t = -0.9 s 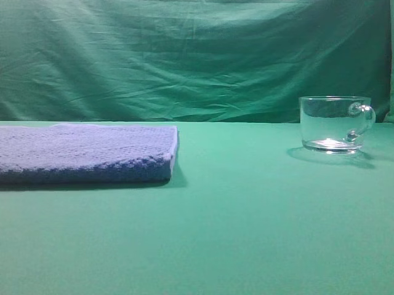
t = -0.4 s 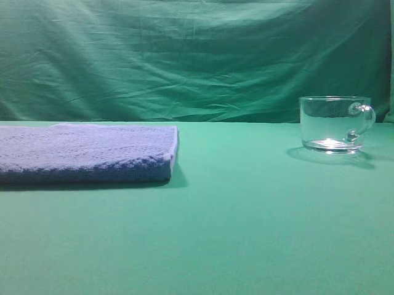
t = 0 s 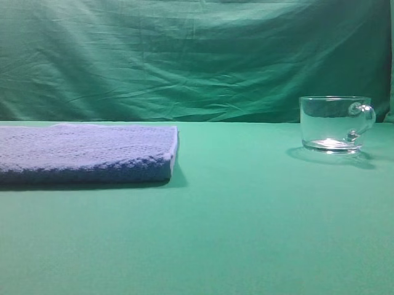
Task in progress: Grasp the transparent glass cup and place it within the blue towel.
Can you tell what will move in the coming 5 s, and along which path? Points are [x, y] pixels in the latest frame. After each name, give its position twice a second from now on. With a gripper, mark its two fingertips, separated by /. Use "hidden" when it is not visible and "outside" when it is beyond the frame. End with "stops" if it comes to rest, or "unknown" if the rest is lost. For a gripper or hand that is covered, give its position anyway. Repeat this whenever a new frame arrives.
transparent glass cup: [336, 124] [336, 124] [336, 124] [336, 124] [336, 124] [336, 124] [334, 124] [303, 113] [199, 74] [94, 35] [76, 73]
black robot gripper: outside outside outside outside outside outside [331, 96]/[385, 106] [326, 114]/[341, 114] [222, 78]/[235, 78] [118, 41]/[130, 41] [92, 42]/[117, 44]

